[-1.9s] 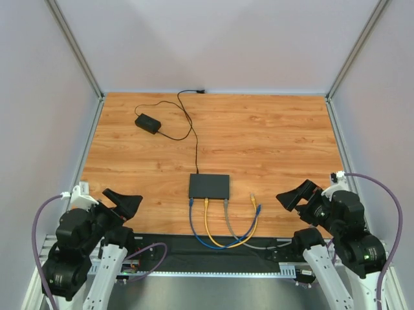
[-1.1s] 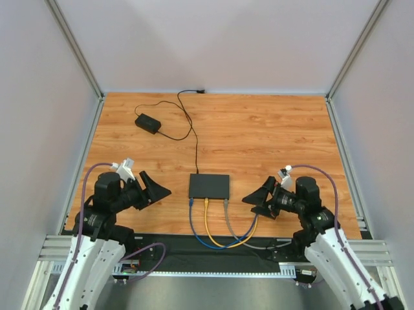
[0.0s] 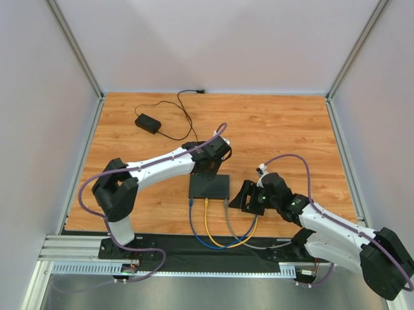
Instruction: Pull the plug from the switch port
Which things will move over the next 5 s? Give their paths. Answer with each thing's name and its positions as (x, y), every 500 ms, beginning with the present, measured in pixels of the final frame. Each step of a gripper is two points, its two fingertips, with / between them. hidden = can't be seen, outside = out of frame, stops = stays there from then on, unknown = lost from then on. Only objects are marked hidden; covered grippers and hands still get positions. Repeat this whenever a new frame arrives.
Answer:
grey ethernet cable: (245, 243) (245, 243) (245, 243) (245, 243) (245, 243) (245, 243) (245, 243) (245, 244) (245, 244) (247, 241) (252, 231)
robot's left gripper: (209, 177)/(209, 177) (208, 184)/(208, 184) stops
robot's right gripper: (229, 205)/(241, 209) (229, 204)/(233, 205) (227, 203)/(231, 205) (224, 202)/(226, 203) (225, 201)/(227, 203) (223, 200)/(224, 201) (223, 202)/(223, 202) (223, 203)/(224, 203) (221, 205)/(221, 205) (220, 201)/(221, 201) (235, 185)/(236, 186)

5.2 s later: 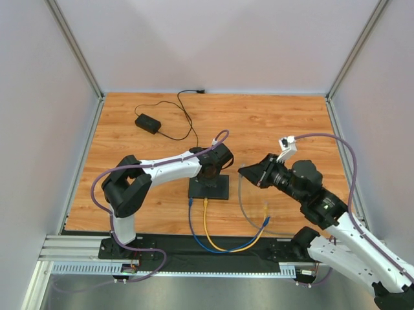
grey ethernet cable: (254, 225) (247, 184) (275, 163) (290, 165) (300, 169) (299, 170) stops
robot's left gripper: (208, 185)/(208, 185) (208, 185)/(208, 185) (208, 185)/(208, 185) (208, 185)/(208, 185) (211, 192)/(211, 192) (210, 191)/(210, 191) (205, 189)/(205, 189) (202, 191)/(202, 191) (201, 190)/(201, 190) (206, 190)/(206, 190) (207, 190)/(207, 190)
robot's right gripper: (240, 170)/(240, 170) (267, 129)/(268, 129) (291, 96)/(292, 96) (321, 105)/(322, 105) (307, 109)/(310, 109) (284, 118)/(298, 123) (231, 190)/(240, 189) (217, 202)/(225, 203) (209, 205)/(213, 206) (207, 203)/(211, 205) (204, 202)/(208, 205)

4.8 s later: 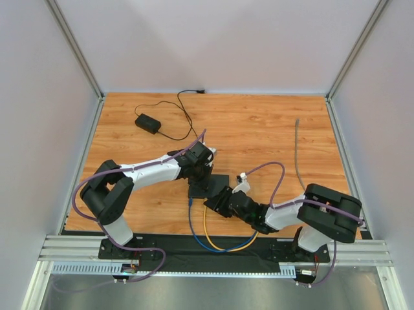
yellow ethernet cable: (231, 250) (231, 250) (231, 250) (231, 250) (231, 250) (231, 250) (229, 251) (230, 254) (232, 241) (225, 194) (289, 178)
robot's left gripper: (207, 190)/(207, 190) (208, 190)/(208, 190) (208, 191)/(208, 191) (208, 191)/(208, 191) (208, 191)/(208, 191) (210, 191)/(210, 191) (211, 190)/(211, 190) (211, 190)/(211, 190) (200, 192)/(200, 192) (195, 186)/(195, 186) (191, 188)/(191, 188)
robot's right gripper: (205, 202)/(209, 205) (204, 201)/(206, 203) (205, 199)/(207, 202) (205, 198)/(206, 200) (205, 199)/(206, 200) (205, 200)/(205, 201) (203, 200)/(204, 201) (204, 207)/(205, 207) (210, 196)/(210, 196) (240, 152)/(240, 152) (293, 107)/(294, 108)

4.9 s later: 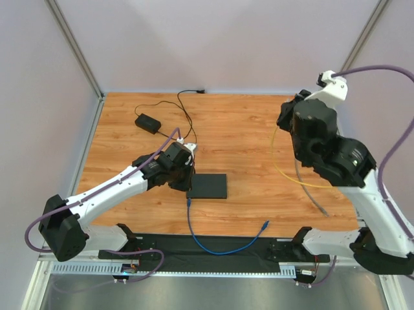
yellow ethernet cable: (288, 178) (299, 178) (301, 173) (303, 177) (305, 179) stops
robot's left gripper: (191, 188)/(191, 188) (191, 190)/(191, 190) (189, 191)/(189, 191) (182, 195)/(182, 195) (173, 206)/(175, 206) (178, 211)/(182, 209) (181, 206)/(185, 203) (179, 203)/(184, 200) (182, 205)/(186, 202) (184, 206)/(188, 201) (184, 204)/(188, 199)
robot's right gripper: (287, 105)/(288, 105) (314, 114)/(315, 115) (301, 122)/(302, 122) (292, 124)/(304, 130) (257, 156)/(274, 158) (224, 202)/(235, 198) (203, 190)/(210, 187) (206, 187)/(214, 183) (203, 187)/(210, 184) stops

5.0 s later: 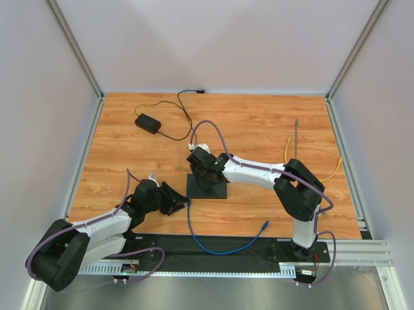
blue ethernet cable: (215, 253) (215, 253) (216, 253) (217, 254) (224, 252) (224, 252) (223, 252) (223, 252) (224, 252) (224, 251) (233, 249)
robot's left gripper: (184, 204)/(188, 199) (185, 203)/(188, 198) (186, 201)/(189, 197) (188, 201)/(189, 199) (191, 201)/(192, 200) (191, 201)/(192, 200) (188, 200)/(189, 200) (183, 205)/(185, 204) (191, 201)/(193, 200) (192, 201)/(193, 200) (196, 201)/(196, 200)

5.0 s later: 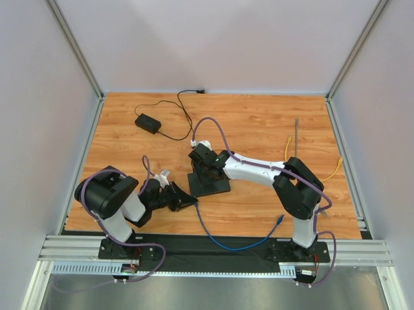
blue ethernet cable: (234, 249) (244, 239) (243, 237) (233, 232) (228, 226) (228, 225) (222, 231) (261, 196) (279, 178) (286, 171) (286, 171)
robot's left gripper: (196, 201)/(196, 200) (198, 201)/(199, 200) (194, 201)/(195, 201) (179, 197)/(179, 197) (175, 196)/(175, 196) (180, 189)/(180, 189) (173, 185)/(177, 184) (162, 190)/(171, 188) (166, 197)/(175, 197) (162, 205)/(171, 203) (166, 206)/(174, 201)
robot's right gripper: (203, 183)/(210, 181) (203, 183)/(210, 180) (203, 183)/(210, 180) (203, 183)/(210, 180) (201, 198)/(213, 190) (197, 223)/(204, 213) (200, 221)/(200, 221) (248, 166)/(248, 166) (281, 146)/(282, 146) (266, 148)/(279, 150) (217, 168)/(223, 167)

